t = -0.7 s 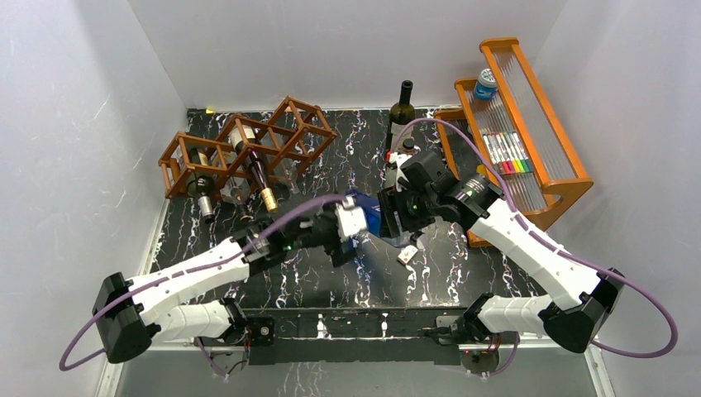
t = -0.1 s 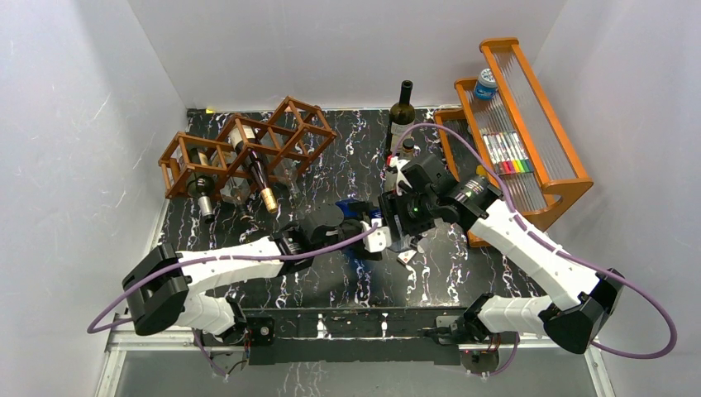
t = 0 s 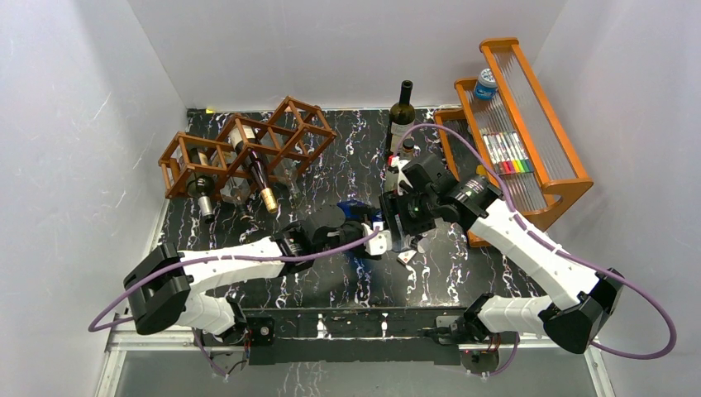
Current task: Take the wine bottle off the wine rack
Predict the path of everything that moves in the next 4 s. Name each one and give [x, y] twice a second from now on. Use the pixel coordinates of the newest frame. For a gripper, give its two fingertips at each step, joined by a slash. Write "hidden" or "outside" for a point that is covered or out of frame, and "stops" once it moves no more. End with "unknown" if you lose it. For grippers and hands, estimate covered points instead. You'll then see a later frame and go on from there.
blue glass bottle: [372, 223] [361, 235] [352, 244] [350, 244] [368, 233] [387, 222] [405, 211] [413, 213] [418, 214]
robot's left gripper: [379, 213]/[383, 237] [372, 221]/[378, 245] [356, 219]/[369, 238] [350, 219]/[365, 235] [344, 220]/[359, 236] [348, 202]/[374, 227] [337, 201]/[365, 221] [270, 158]/[304, 158] [224, 159]/[259, 151]
robot's right gripper: [381, 239]/[402, 232] [378, 225]/[408, 218] [379, 211]/[412, 208] [357, 210]/[385, 205] [346, 206]/[366, 202] [363, 197]/[386, 192] [405, 184]/[432, 180] [414, 181]/[441, 180] [410, 181]/[446, 180]

